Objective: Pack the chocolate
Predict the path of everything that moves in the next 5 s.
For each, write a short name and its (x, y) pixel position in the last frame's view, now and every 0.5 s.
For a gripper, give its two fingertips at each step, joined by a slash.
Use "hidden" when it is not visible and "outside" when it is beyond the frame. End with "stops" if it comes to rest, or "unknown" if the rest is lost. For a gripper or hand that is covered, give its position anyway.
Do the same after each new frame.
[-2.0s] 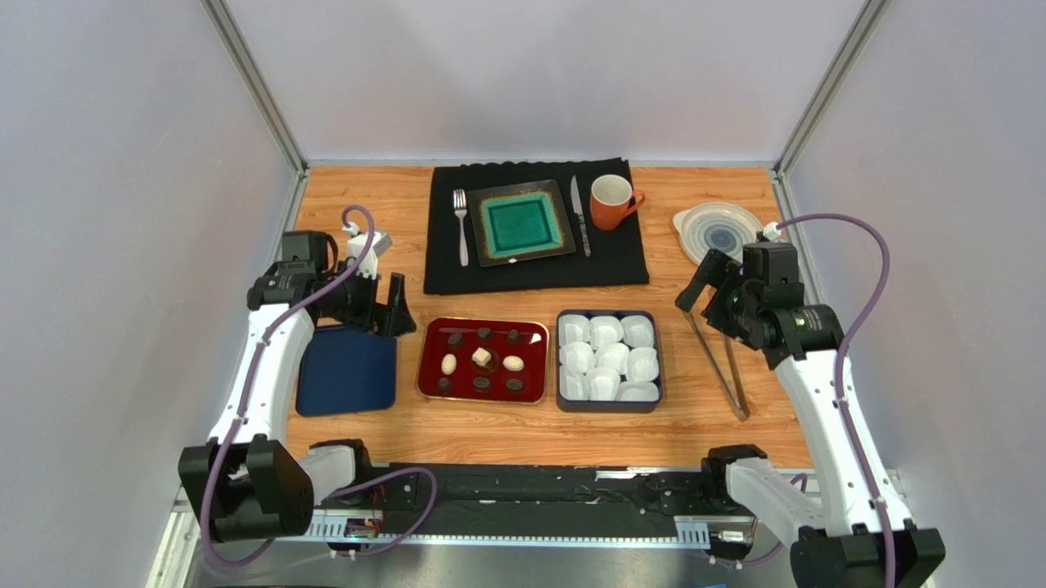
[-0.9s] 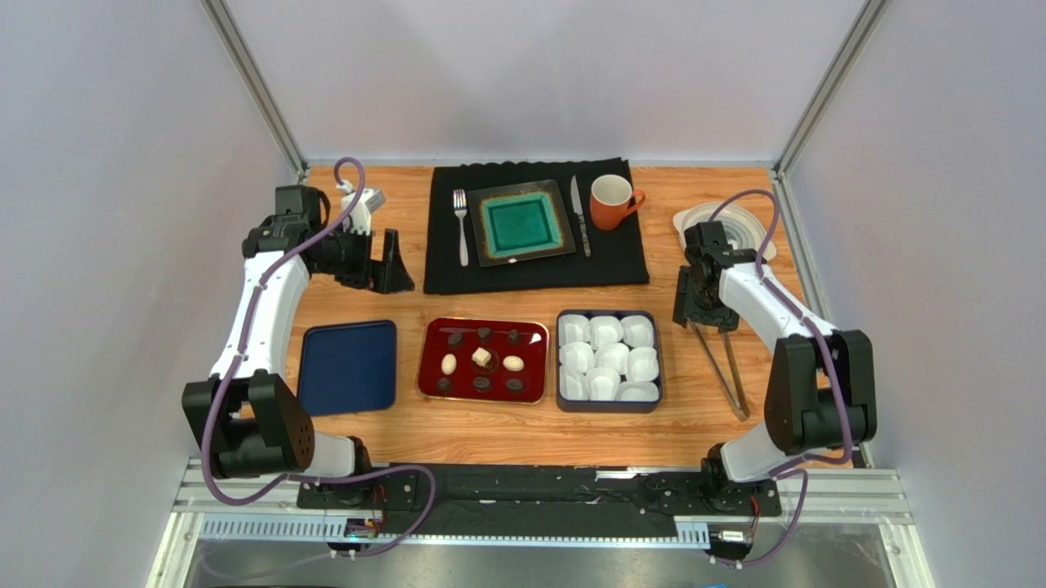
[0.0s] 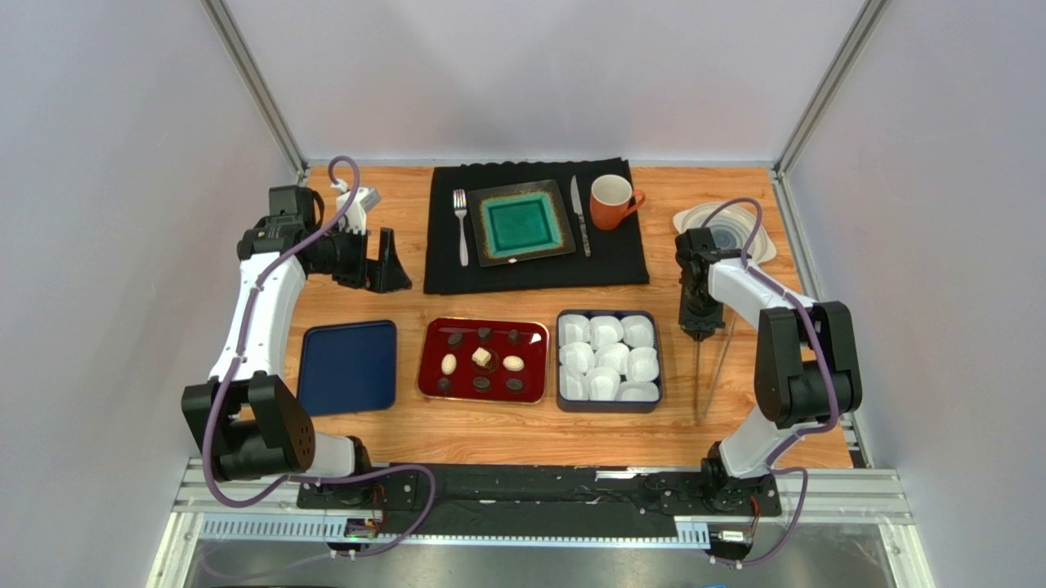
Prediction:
metal tongs: (708, 359) (674, 340) (591, 302) (518, 332) (504, 339) (498, 338) (510, 293) (508, 260) (505, 224) (509, 219) (513, 217)
robot's left gripper: (379, 277)/(411, 283) (387, 272)/(416, 282) (422, 254)/(430, 284) (442, 259)/(442, 292) (448, 278)/(446, 306) (448, 293)/(448, 297) (451, 288)/(451, 288) (448, 262)/(448, 262) (434, 217)/(434, 217) (435, 219)/(435, 219) (436, 231)/(436, 231)
robot's right gripper: (697, 337)/(699, 337) (686, 310)/(686, 310) (566, 297)/(566, 297) (500, 338)/(500, 338) (483, 342)/(483, 342) (479, 342)/(479, 342) (513, 285)/(513, 284) (554, 269)/(566, 260) (604, 271)/(630, 255) (529, 269)/(545, 258) (509, 231)/(525, 226)

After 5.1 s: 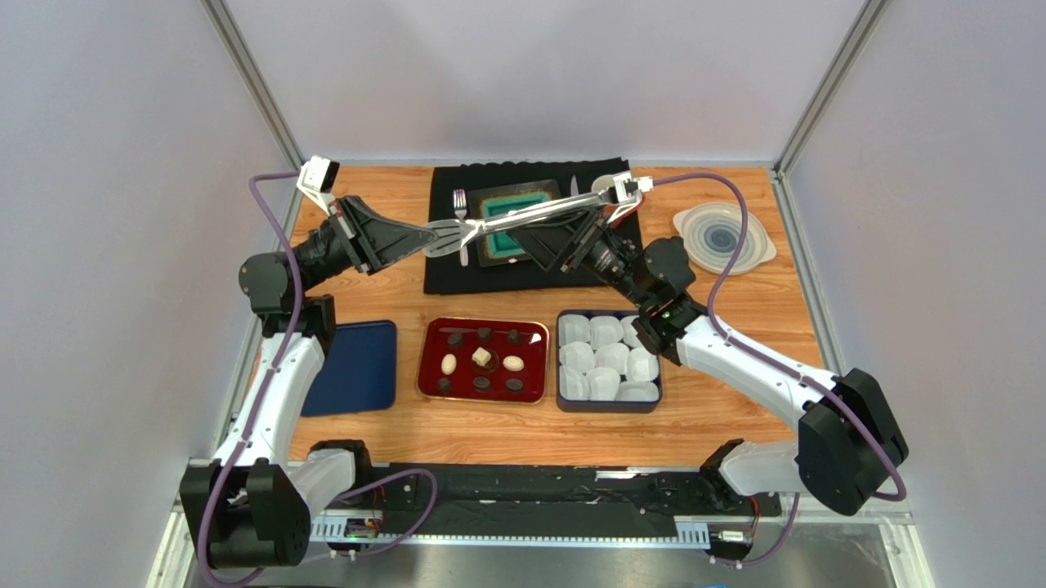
metal tongs: (513, 217) (515, 215) (515, 214) (514, 214) (514, 213) (516, 213) (515, 214) (515, 212) (517, 215) (542, 222) (597, 215)
robot's left gripper: (436, 231)/(436, 231) (436, 232)/(436, 232) (435, 230)/(435, 230) (434, 229)/(434, 229) (434, 231)/(434, 231) (433, 231)/(433, 231) (433, 232)/(433, 232) (433, 233)/(433, 233) (433, 235)/(433, 235) (444, 251)/(443, 252) (437, 258)/(440, 263)
robot's right gripper: (509, 227)/(525, 221) (500, 236)/(512, 221) (491, 240)/(505, 223) (494, 246)/(512, 231) (504, 229)/(523, 217) (505, 221)/(519, 209) (494, 234)/(507, 216) (502, 216)/(514, 200) (507, 210)/(511, 203) (526, 226)/(529, 222) (577, 213)/(583, 209)

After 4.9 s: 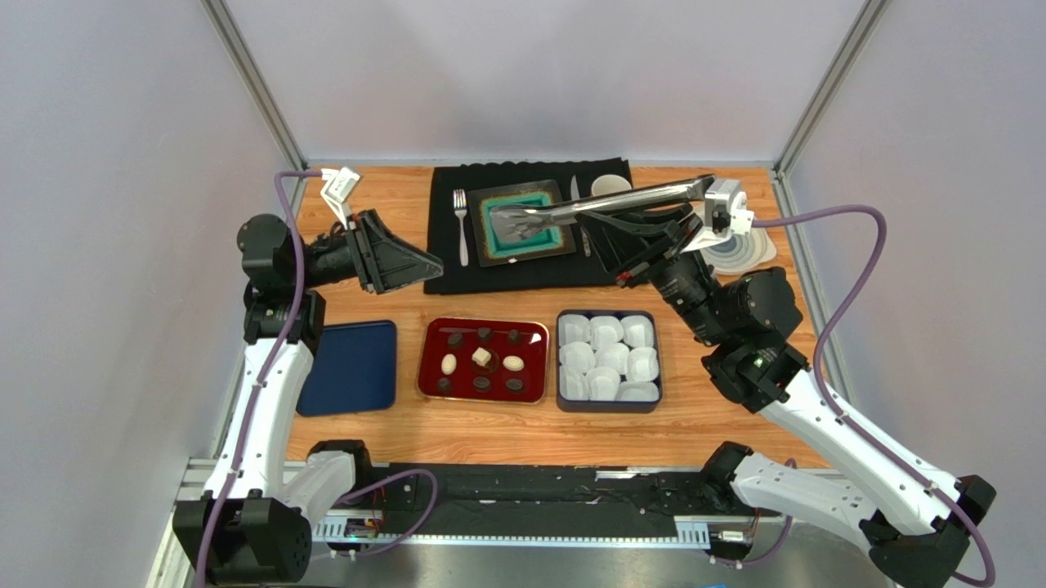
metal tongs: (601, 206) (568, 255) (514, 308) (478, 313) (499, 318) (504, 320) (503, 320) (503, 320) (509, 316) (520, 310) (493, 292)
white oval chocolate: (513, 363) (513, 363) (513, 363) (512, 363) (508, 363) (507, 363) (507, 363) (507, 363) (511, 363) (536, 367) (536, 367)
robot's left gripper: (441, 260)/(441, 265) (428, 277)/(437, 280) (400, 277)/(415, 280) (396, 303)/(411, 306) (424, 297)/(437, 300) (415, 291)/(428, 292) (415, 294)/(427, 296) (414, 292)/(427, 295) (415, 292)/(427, 295) (416, 292)/(428, 295) (434, 295)/(437, 300)
robot's right gripper: (579, 211)/(585, 206) (557, 266)/(563, 262) (505, 315)/(514, 306) (470, 307)/(483, 295) (450, 306)/(458, 299) (490, 262)/(510, 253) (513, 289)/(533, 289) (518, 299)/(536, 300) (526, 310)/(534, 310) (529, 297)/(529, 297) (498, 279)/(498, 279)

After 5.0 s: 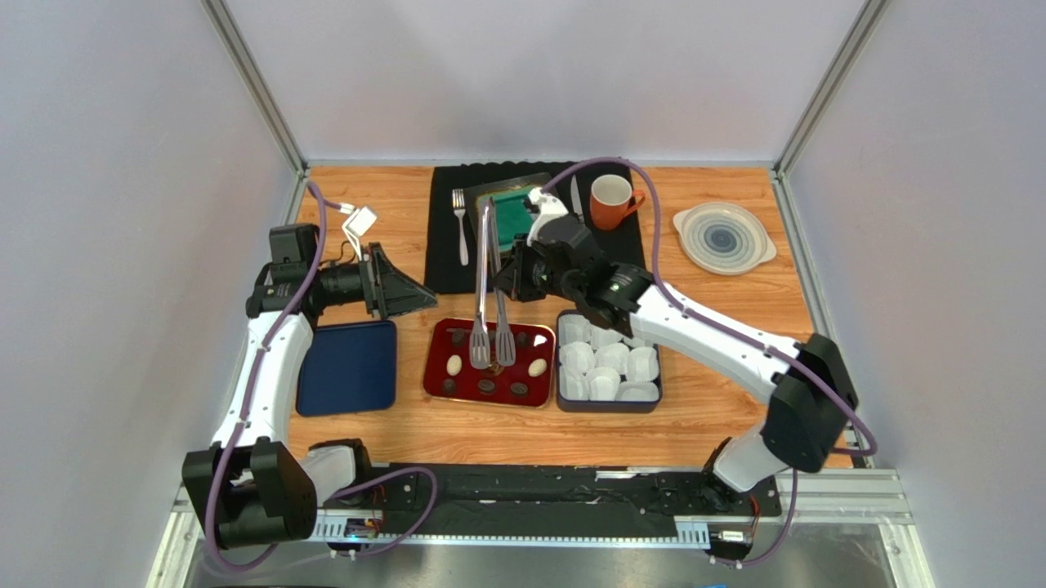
metal tongs: (490, 291) (471, 257) (468, 243) (472, 266) (472, 264) (472, 259) (472, 258) (474, 259) (478, 261) (489, 253) (498, 249)
robot's left gripper: (434, 295)/(437, 300) (450, 310)/(449, 321) (454, 313)/(452, 324) (455, 317)/(454, 318) (453, 307)/(453, 308) (453, 305)/(452, 307) (453, 307)/(453, 309) (454, 308)/(453, 310) (454, 308)/(453, 310) (454, 301)/(453, 309) (406, 242)/(407, 249)
robot's right gripper: (496, 278)/(496, 278) (474, 245)/(474, 245) (466, 230)/(466, 230) (470, 252)/(478, 249) (485, 283)/(492, 272) (477, 304)/(481, 276) (465, 277)/(471, 250) (464, 267)/(465, 237) (466, 256)/(466, 241) (472, 248)/(473, 240) (492, 236)/(498, 226)

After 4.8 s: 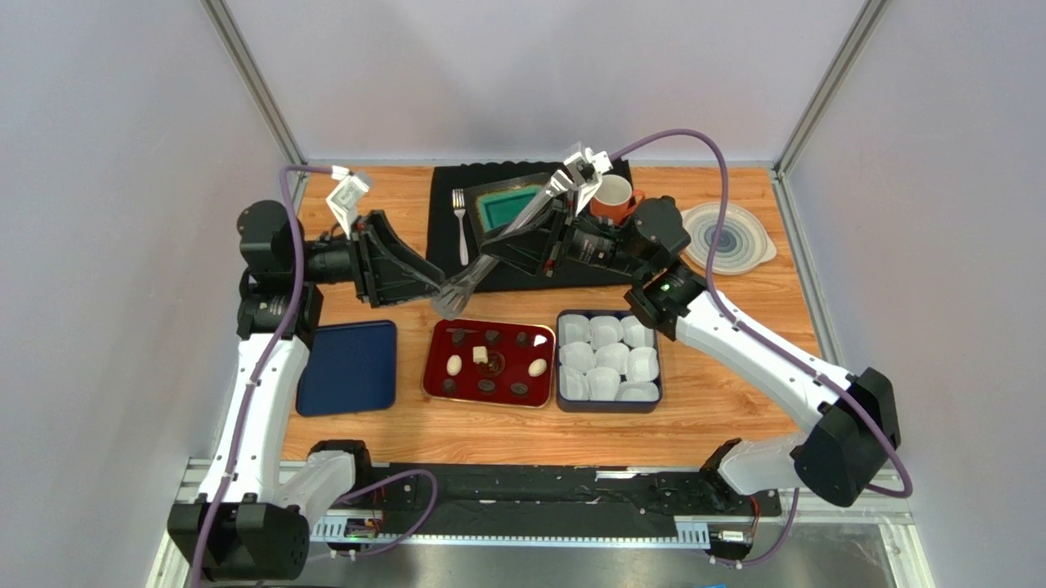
metal tongs: (502, 243) (492, 258) (465, 275) (454, 285) (450, 292) (450, 296) (451, 298) (451, 299) (451, 299) (456, 292) (507, 277)
dark chocolate piece: (458, 338) (458, 338) (458, 338) (458, 338) (458, 338) (458, 338) (458, 338) (458, 338) (458, 338) (461, 333) (501, 319)
robot's left gripper: (443, 273)/(441, 286) (400, 280)/(410, 277) (410, 331)/(425, 327) (390, 327)/(405, 321) (378, 340)/(401, 336) (377, 338)/(400, 335) (376, 337)/(400, 334) (378, 336)/(400, 334) (378, 337)/(401, 334) (376, 342)/(400, 339) (373, 344)/(397, 341)
robot's right gripper: (483, 242)/(486, 233) (476, 255)/(485, 246) (450, 279)/(461, 270) (439, 275)/(453, 266) (434, 284)/(451, 274) (434, 288)/(452, 278) (434, 290)/(452, 281) (439, 298)/(455, 289) (439, 299)/(454, 291) (443, 297)/(454, 291) (485, 269)/(497, 263)

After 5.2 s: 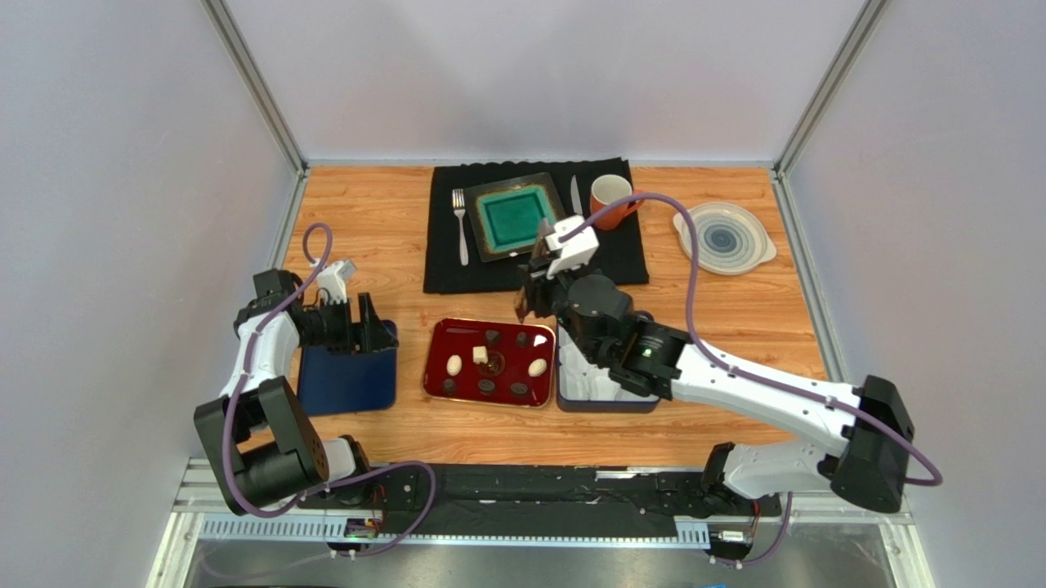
metal tongs: (533, 271) (573, 277) (575, 283) (574, 285) (575, 284) (577, 284) (561, 278) (522, 284) (494, 293) (486, 295) (485, 297)
dark chocolate piece: (521, 314) (563, 321) (569, 329) (569, 331) (566, 332) (565, 332) (565, 332) hidden hidden hidden hidden
robot's right gripper: (522, 267)/(535, 262) (576, 270)/(588, 267) (570, 276)/(582, 272) (564, 276)/(578, 273) (564, 276)/(580, 271) (565, 277)/(582, 273) (559, 274)/(577, 269) (509, 280)/(526, 272) (480, 288)/(497, 280) (471, 287)/(488, 280) (472, 289)/(488, 282)

